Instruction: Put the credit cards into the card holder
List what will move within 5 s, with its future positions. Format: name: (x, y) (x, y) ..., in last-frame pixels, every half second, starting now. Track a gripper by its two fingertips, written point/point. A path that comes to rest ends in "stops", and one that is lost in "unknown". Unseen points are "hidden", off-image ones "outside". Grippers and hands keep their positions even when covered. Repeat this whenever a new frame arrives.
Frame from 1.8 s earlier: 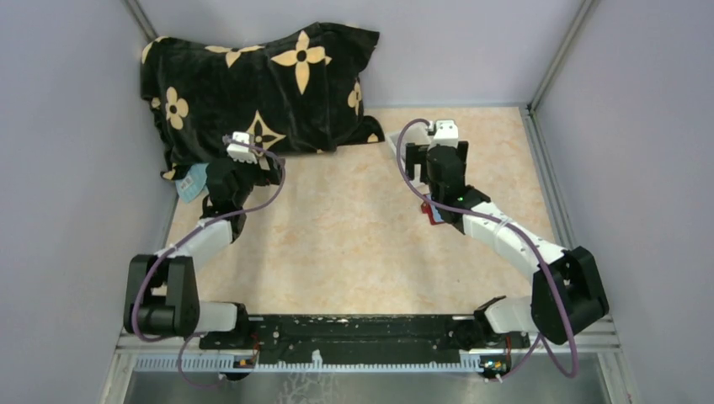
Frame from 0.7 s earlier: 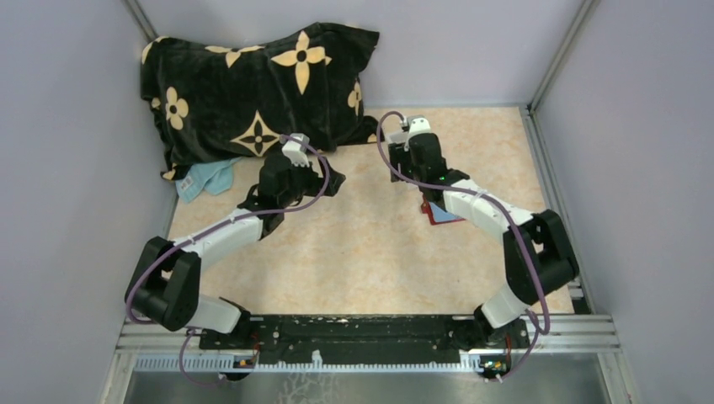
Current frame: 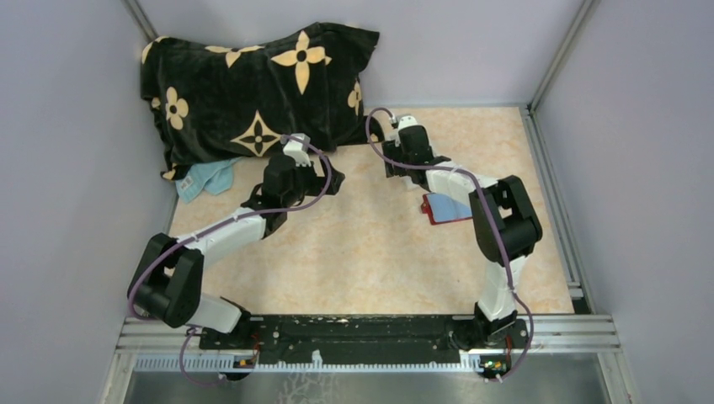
white plastic card tray: (421, 158) (419, 158) (382, 177) (346, 201) (337, 206) stops
robot's left gripper: (318, 174)/(343, 175) (316, 174)/(341, 174) (296, 185)/(323, 180) (279, 207)/(305, 198) (282, 214)/(304, 205) (283, 221)/(296, 214) (288, 230)/(298, 225) (293, 235)/(307, 228) (303, 231)/(318, 224) (310, 227)/(325, 221) (310, 227)/(325, 221)
robot's right gripper: (388, 166)/(406, 162) (396, 167)/(399, 167) (368, 185)/(371, 184) (332, 215)/(334, 213) (325, 223)/(331, 217) (321, 210)/(331, 199) (320, 189)/(331, 179) (318, 202)/(328, 192) stops

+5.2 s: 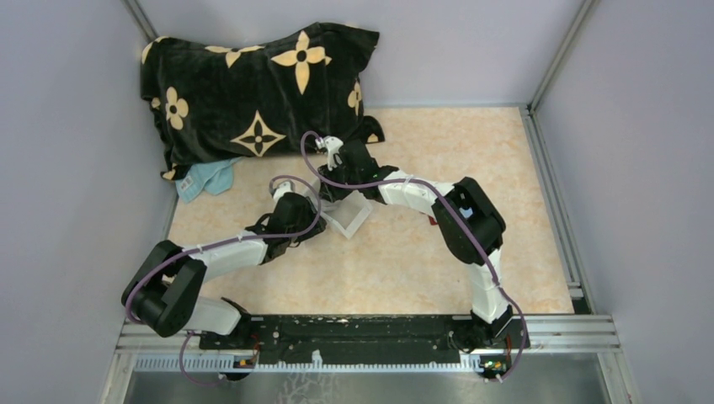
gold credit card with black stripe: hidden hidden hidden hidden hidden (328, 179) (341, 169) (353, 196) (363, 221) (360, 223) (356, 225)
robot's left gripper: (310, 227)/(325, 221) (309, 227)/(324, 220) (308, 225)/(322, 219) (307, 224)/(321, 218) (303, 224)/(318, 217) (292, 202)/(312, 194) (294, 189)/(321, 186) (323, 197)/(341, 208) (341, 213)/(353, 228) (348, 216)/(358, 228) (353, 221)/(354, 222)
robot's right gripper: (318, 196)/(323, 193) (315, 196)/(320, 193) (319, 196)/(322, 193) (318, 195)/(320, 194) (321, 190)/(322, 189) (324, 168)/(324, 168) (342, 159)/(342, 159) (364, 207)/(364, 207) (369, 208)/(369, 208) (360, 215)/(360, 215) (363, 210)/(363, 210)

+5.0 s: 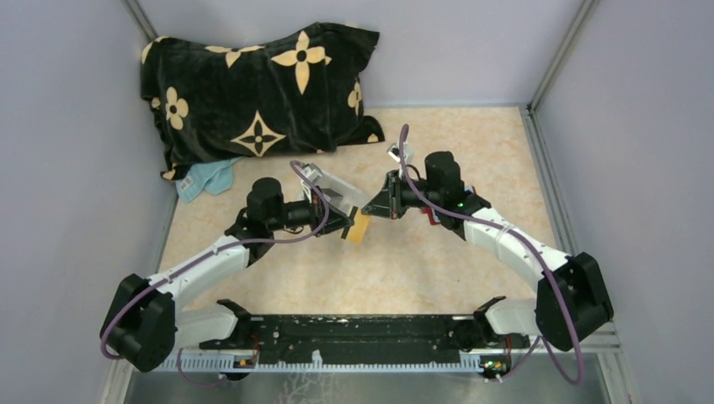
gold credit card with black stripe: (356, 225) (359, 223) (368, 218) (378, 218) (387, 218) (383, 223) (382, 225) (375, 228) (371, 231) (382, 231) (395, 233)
red card holder with blue sleeves: (452, 205) (452, 205) (452, 205) (452, 205) (452, 205) (452, 205) (449, 209) (419, 220) (405, 230) stops
robot's left gripper: (353, 221)/(354, 221) (354, 218)/(354, 218) (365, 215)/(365, 215) (383, 211)/(383, 211) (384, 217)/(384, 217) (381, 221)/(381, 221) (380, 222)/(380, 222) (373, 224)/(373, 224) (363, 230)/(363, 230) (380, 225)/(380, 225) (395, 233)/(395, 233)
robot's right gripper: (363, 209)/(363, 209) (368, 204)/(376, 200) (424, 183)/(438, 186) (443, 200)/(454, 203) (441, 193)/(451, 197) (444, 196)/(453, 200) (440, 199)/(449, 204) (410, 210)/(419, 214) (392, 220)/(401, 225) (397, 199)/(411, 203) (434, 203)/(446, 209)

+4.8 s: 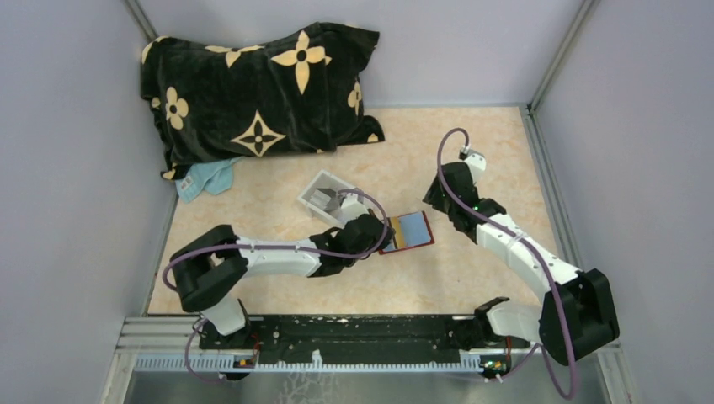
robot's right gripper: (429, 192)/(442, 198) (432, 215)/(443, 220) (429, 218)/(440, 223) stops

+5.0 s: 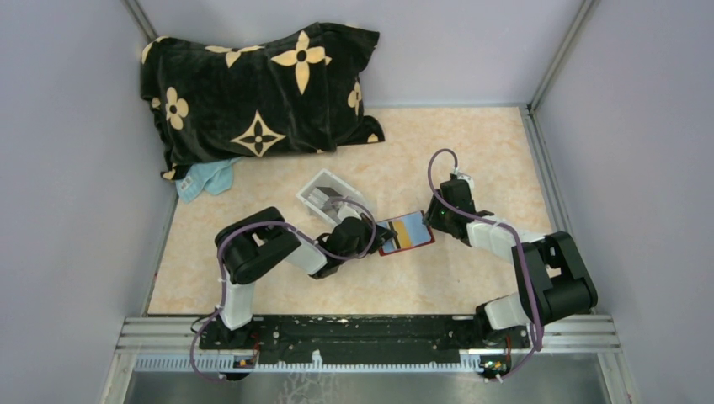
gold credit card with black stripe: (399, 233) (403, 233) (403, 231) (404, 229) (406, 229) (414, 229) (414, 230) (408, 231) (404, 233) stops
red card holder with blue sleeves: (404, 233) (406, 231) (406, 231) (406, 231) (407, 231) (409, 232) (409, 233) (403, 234) (397, 236) (393, 239) (391, 239)
robot's left gripper: (395, 232)/(395, 232) (397, 230)/(397, 230) (397, 228)/(397, 228) (399, 226)/(399, 226) (403, 227)/(403, 227) (409, 230)/(410, 229) (408, 231)/(417, 225) (400, 232)/(417, 224) (396, 233)/(418, 227) (390, 235)/(414, 230) (389, 235)/(413, 231)

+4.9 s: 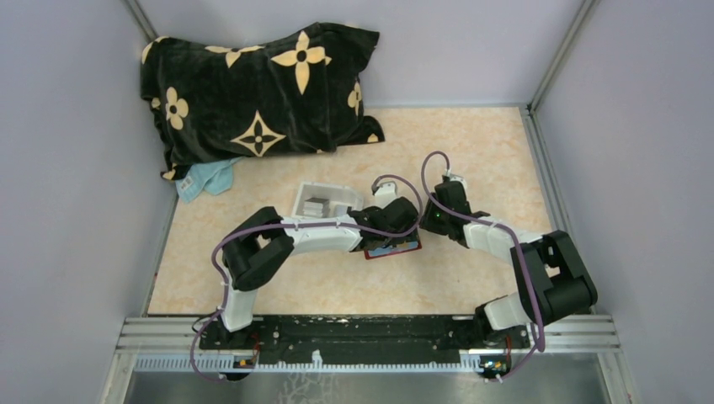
gold credit card with black stripe: (404, 235) hidden hidden (393, 238) (393, 237) (393, 238) (393, 239) (391, 241) stops
red card holder with blue sleeves: (392, 239) (385, 242) (384, 241) (384, 241) (384, 241) (382, 239) (380, 238) (378, 238) (375, 242) stops
robot's left gripper: (390, 235)/(413, 231) (382, 238)/(402, 234) (383, 238)/(401, 235) (384, 237)/(400, 234) (384, 238)/(401, 234) (386, 237)/(402, 233) (386, 236)/(405, 232) (382, 236)/(405, 231) (375, 241)/(398, 235) (358, 247)/(380, 240) (356, 249)/(378, 241)
robot's right gripper: (420, 222)/(427, 224) (416, 225)/(423, 227) (405, 229)/(414, 231) (398, 227)/(407, 229) (400, 227)/(406, 228) (401, 235)/(405, 236) (396, 244)/(398, 244) (396, 243)/(396, 243) (396, 249)/(397, 249) (399, 249)/(399, 249) (394, 245)/(405, 247)

